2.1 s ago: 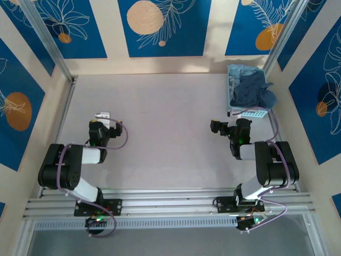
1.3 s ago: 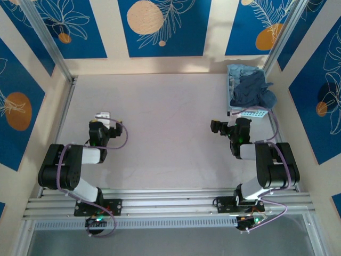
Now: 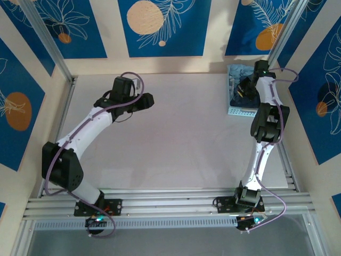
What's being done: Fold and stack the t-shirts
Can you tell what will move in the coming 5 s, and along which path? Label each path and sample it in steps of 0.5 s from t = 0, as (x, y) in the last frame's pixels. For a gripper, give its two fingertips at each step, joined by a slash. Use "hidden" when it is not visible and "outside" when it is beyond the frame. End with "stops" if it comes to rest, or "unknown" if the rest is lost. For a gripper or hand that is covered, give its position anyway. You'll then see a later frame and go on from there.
dark blue t-shirt: (251, 93) (250, 91) (222, 73) (194, 56) (178, 64) (171, 89) (165, 114) (162, 125) (162, 125) (161, 126) (178, 96)
robot's left gripper: (143, 103)/(152, 101) (143, 105)/(151, 103) (143, 105)/(150, 103) (142, 106)/(150, 104) (119, 107)/(127, 105) (140, 135)/(148, 135) (151, 143)/(161, 144) (160, 139)/(162, 139) (153, 128)/(153, 128) (146, 129)/(147, 129) (127, 97)/(127, 97)
robot's right gripper: (239, 93)/(240, 93) (240, 88)/(240, 88) (246, 80)/(246, 81) (230, 14)/(230, 15) (178, 88)/(181, 89) (188, 122)/(197, 125) (187, 130)/(195, 134) (189, 131)/(197, 135) (177, 113)/(185, 115) (178, 111)/(178, 111) (202, 63)/(202, 64)

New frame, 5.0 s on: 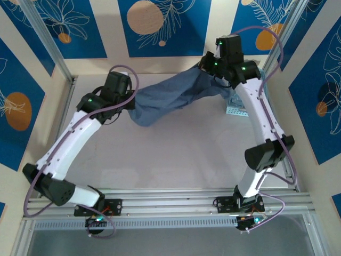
dark blue t-shirt: (178, 96) (161, 103) (165, 117) (165, 117) (165, 117) (163, 117) (161, 118) (159, 116) (155, 112) (151, 108) (149, 104)
robot's left gripper: (127, 97)/(127, 97) (106, 80)/(106, 80) (115, 89)/(127, 87) (128, 151)/(140, 147) (136, 158)/(144, 156) (122, 141)/(122, 141) (105, 140)/(105, 140) (106, 141)/(106, 141) (108, 130)/(108, 130) (89, 85)/(89, 85) (69, 47)/(69, 47)
robot's right gripper: (202, 63)/(202, 63) (214, 68)/(215, 69) (189, 86)/(198, 90) (198, 118)/(207, 122) (203, 121)/(212, 126) (213, 125)/(221, 130) (214, 137)/(223, 142) (213, 139)/(219, 143) (215, 127)/(216, 127) (217, 77)/(217, 77) (226, 67)/(226, 67)

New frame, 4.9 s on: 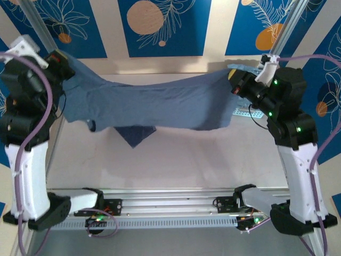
dark blue t-shirt: (145, 101) (161, 117) (143, 68) (139, 70) (144, 106) (150, 121) (155, 122) (158, 123) stops
robot's left gripper: (59, 54)/(59, 54) (101, 53)/(101, 53) (54, 10)/(54, 10) (109, 139)/(109, 139) (119, 168)/(119, 168) (125, 171)/(125, 171) (117, 168)/(117, 168) (122, 171)/(122, 171) (119, 155)/(119, 155) (117, 161)/(125, 160) (137, 169)/(145, 173)
robot's right gripper: (232, 72)/(232, 72) (208, 53)/(208, 53) (234, 13)/(234, 13) (204, 108)/(204, 109) (208, 131)/(208, 131) (222, 141)/(222, 141) (229, 142)/(229, 142) (232, 144)/(232, 144) (230, 140)/(230, 140) (226, 141)/(227, 141) (227, 141)/(227, 141)

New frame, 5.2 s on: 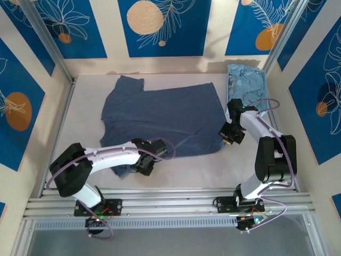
dark blue t-shirt: (159, 123) (159, 123) (159, 123) (159, 125) (158, 126) (157, 125) (156, 122) (155, 119) stops
robot's left gripper: (139, 167)/(144, 170) (140, 166)/(144, 168) (139, 165)/(142, 167) (141, 164)/(141, 164) (154, 169)/(154, 169) (153, 156)/(164, 155) (119, 144)/(125, 140) (114, 122)/(122, 118) (111, 167)/(121, 162) (120, 170)/(127, 165) (116, 162)/(117, 162)
robot's right gripper: (227, 141)/(227, 141) (227, 142)/(227, 142) (227, 142)/(227, 142) (226, 142)/(227, 142) (226, 142)/(226, 142) (226, 142)/(226, 142) (225, 143)/(226, 143) (219, 136)/(219, 136) (216, 137)/(217, 137) (217, 139)/(217, 139) (217, 141)/(218, 141)

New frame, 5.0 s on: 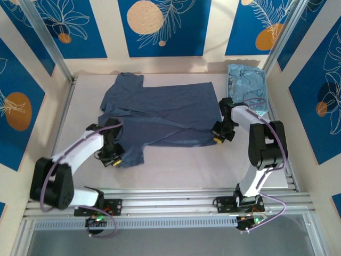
dark blue t-shirt: (155, 118) (153, 122) (155, 121) (155, 116) (155, 114) (154, 113) (154, 112) (154, 112) (154, 113) (153, 121) (153, 131)
robot's left gripper: (117, 163)/(117, 163) (106, 169)/(106, 169) (112, 143)/(112, 143) (114, 121)/(114, 121) (114, 112)/(114, 112) (110, 109)/(110, 109) (102, 111)/(112, 109) (100, 145)/(106, 140) (102, 140)/(104, 139) (97, 148)/(97, 148) (94, 153)/(100, 147)
robot's right gripper: (217, 140)/(218, 141) (221, 152)/(221, 152) (220, 143)/(221, 143) (219, 131)/(219, 131) (218, 128)/(218, 128) (218, 124)/(218, 124) (214, 114)/(223, 120) (217, 131)/(224, 136) (218, 131)/(220, 133) (220, 143)/(220, 143) (216, 146)/(225, 152)

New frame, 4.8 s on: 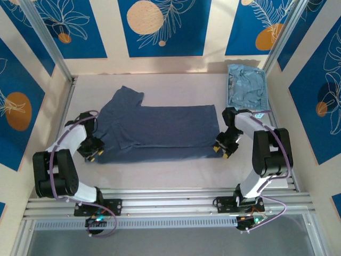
robot's left gripper: (93, 159)/(98, 154) (116, 149)/(122, 143) (121, 151)/(125, 147) (124, 138)/(124, 138) (120, 149)/(126, 144) (123, 148)/(125, 146) (125, 136)/(125, 136) (128, 131)/(128, 131) (134, 122)/(134, 122) (133, 122)/(137, 120) (133, 127)/(141, 124)
robot's right gripper: (217, 151)/(224, 156) (212, 140)/(220, 147) (209, 137)/(217, 144) (211, 136)/(218, 143) (211, 135)/(218, 143) (200, 129)/(207, 137) (206, 132)/(212, 139) (212, 135)/(217, 143) (213, 139)/(218, 147) (212, 135)/(216, 143) (211, 131)/(216, 140)

